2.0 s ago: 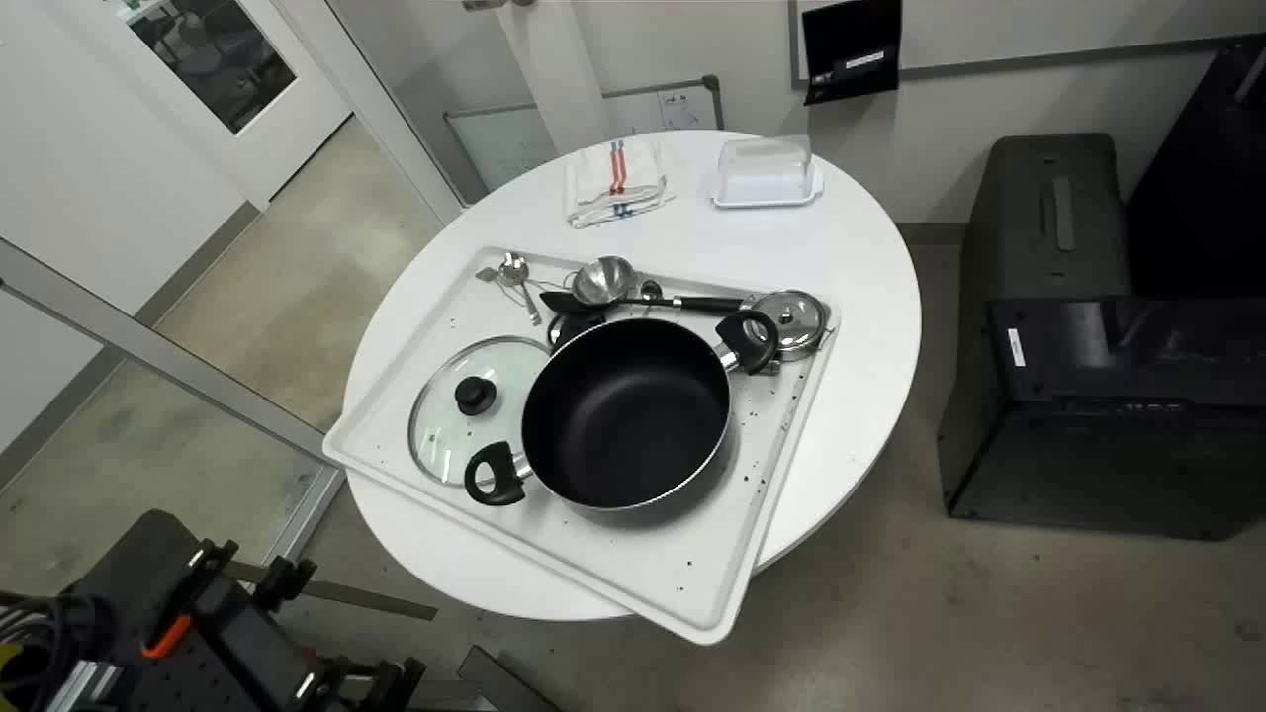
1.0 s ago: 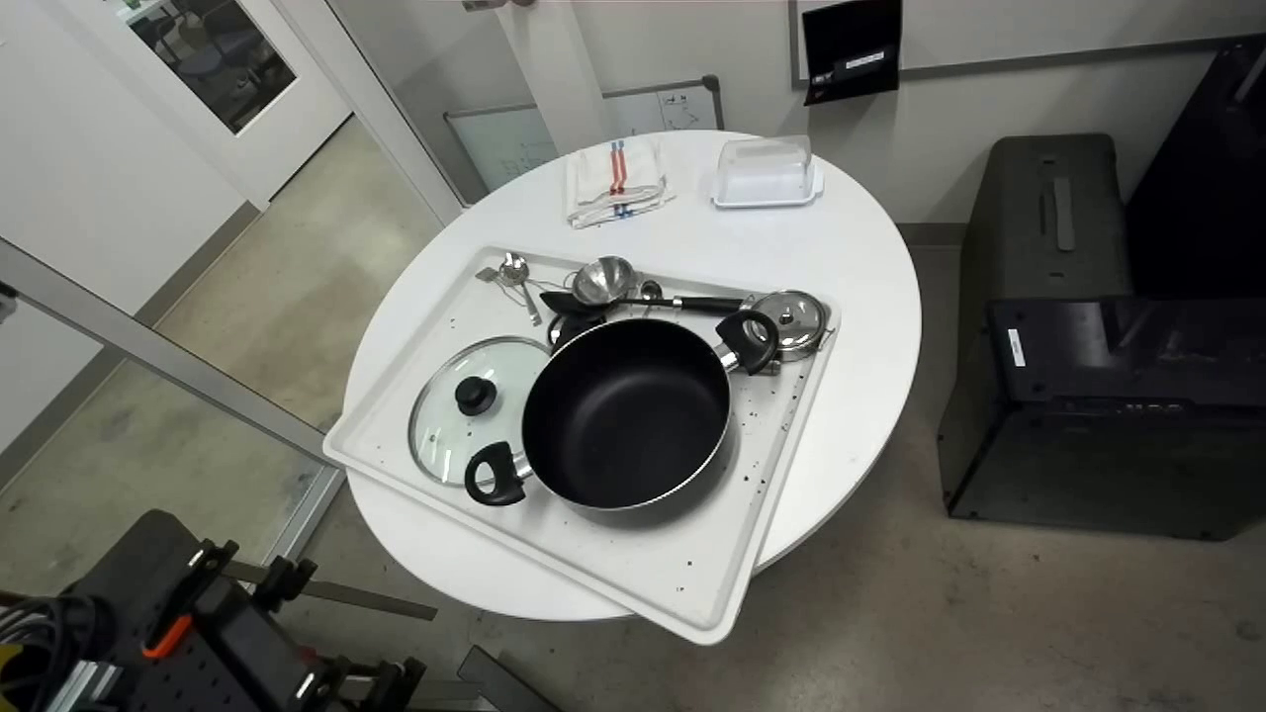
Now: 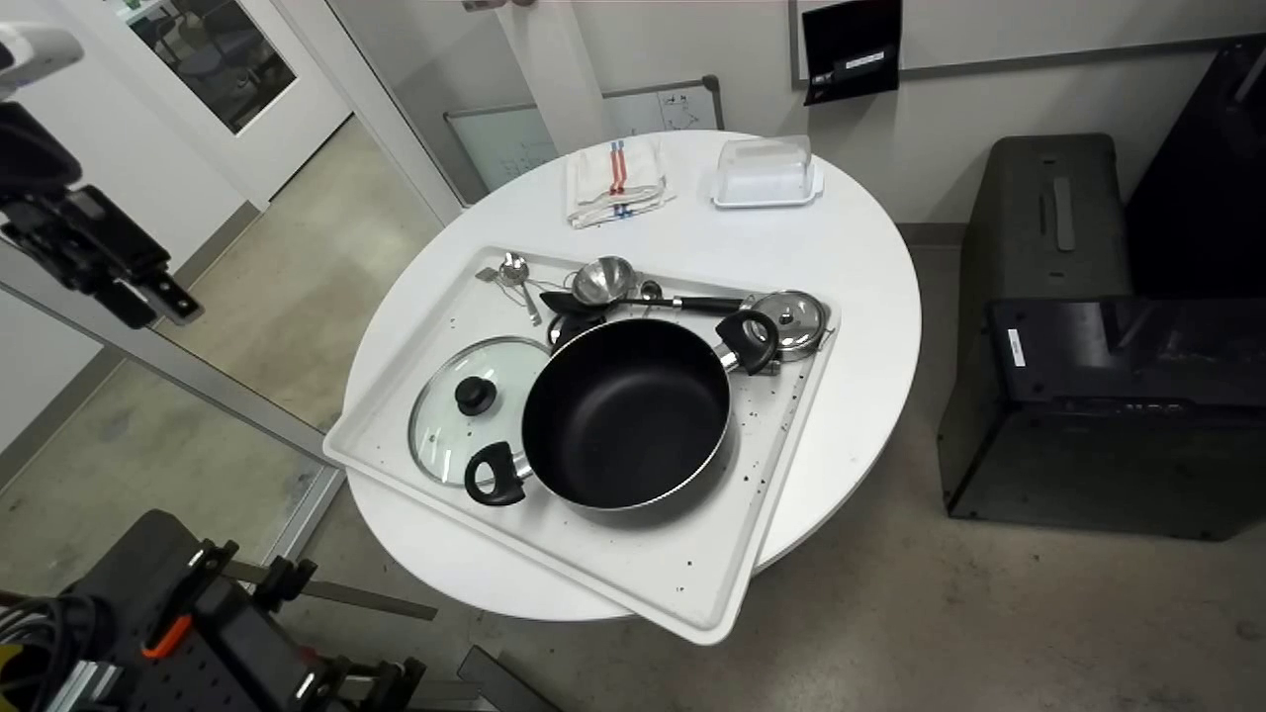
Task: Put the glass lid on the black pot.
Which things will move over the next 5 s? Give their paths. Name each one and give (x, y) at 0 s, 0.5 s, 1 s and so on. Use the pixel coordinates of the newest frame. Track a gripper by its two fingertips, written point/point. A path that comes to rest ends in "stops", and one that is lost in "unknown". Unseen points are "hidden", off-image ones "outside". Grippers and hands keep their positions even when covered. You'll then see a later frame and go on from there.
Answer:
glass lid with black knob: (487, 411) (487, 411) (487, 411) (487, 411) (487, 411) (487, 411) (487, 411) (490, 411) (489, 411) (454, 402) (413, 382)
gripper: (194, 316)/(152, 321) (285, 324)/(230, 339) (366, 329)/(302, 346) (423, 339)/(359, 357) (465, 358)/(405, 376) (495, 366)/(437, 384) (504, 381)/(449, 398) (498, 394)/(465, 404) (495, 395)/(465, 404) (461, 385)/(430, 396) (416, 361)/(383, 374)

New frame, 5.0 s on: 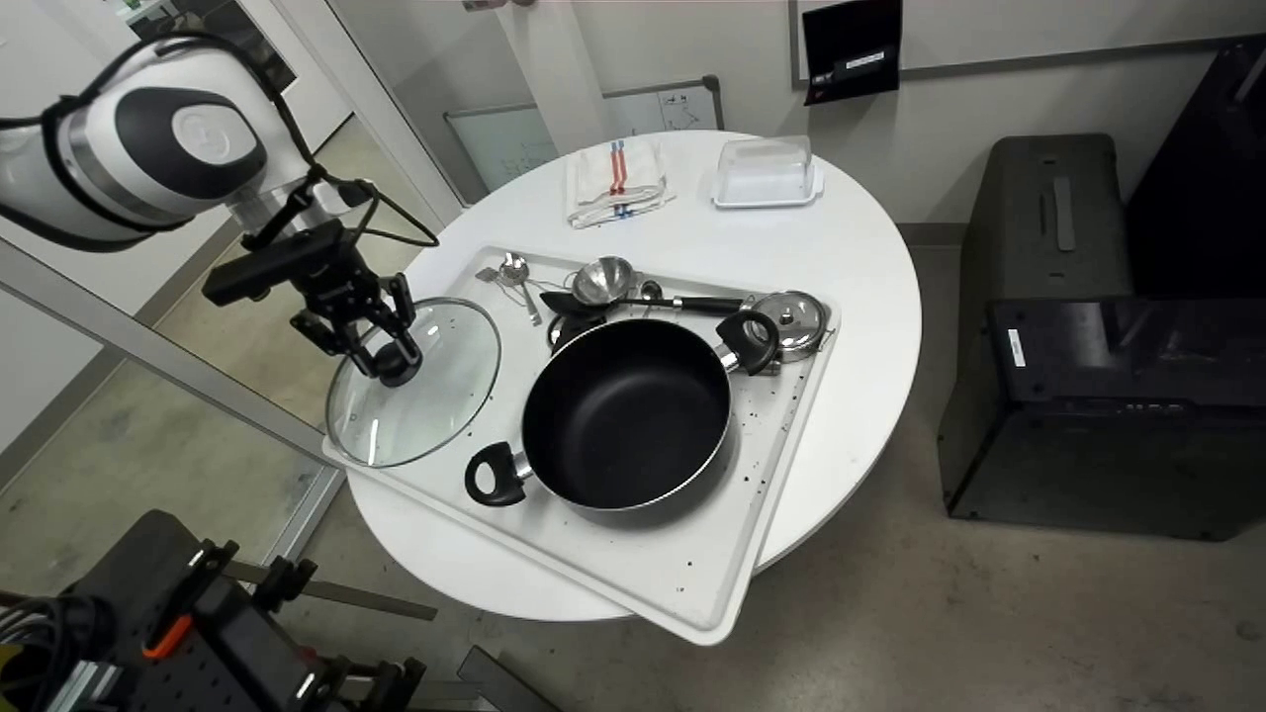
glass lid with black knob: (413, 382) (425, 350) (461, 334) (502, 326) (534, 337) (564, 352) (594, 368) (607, 385) (616, 397) stops
gripper: (416, 361)/(383, 374) (421, 329)/(387, 340) (459, 320)/(423, 324) (499, 313)/(462, 310) (544, 327)/(508, 318) (576, 343)/(543, 330) (590, 363)/(560, 347) (607, 385)/(578, 366) (613, 393)/(584, 373) stops

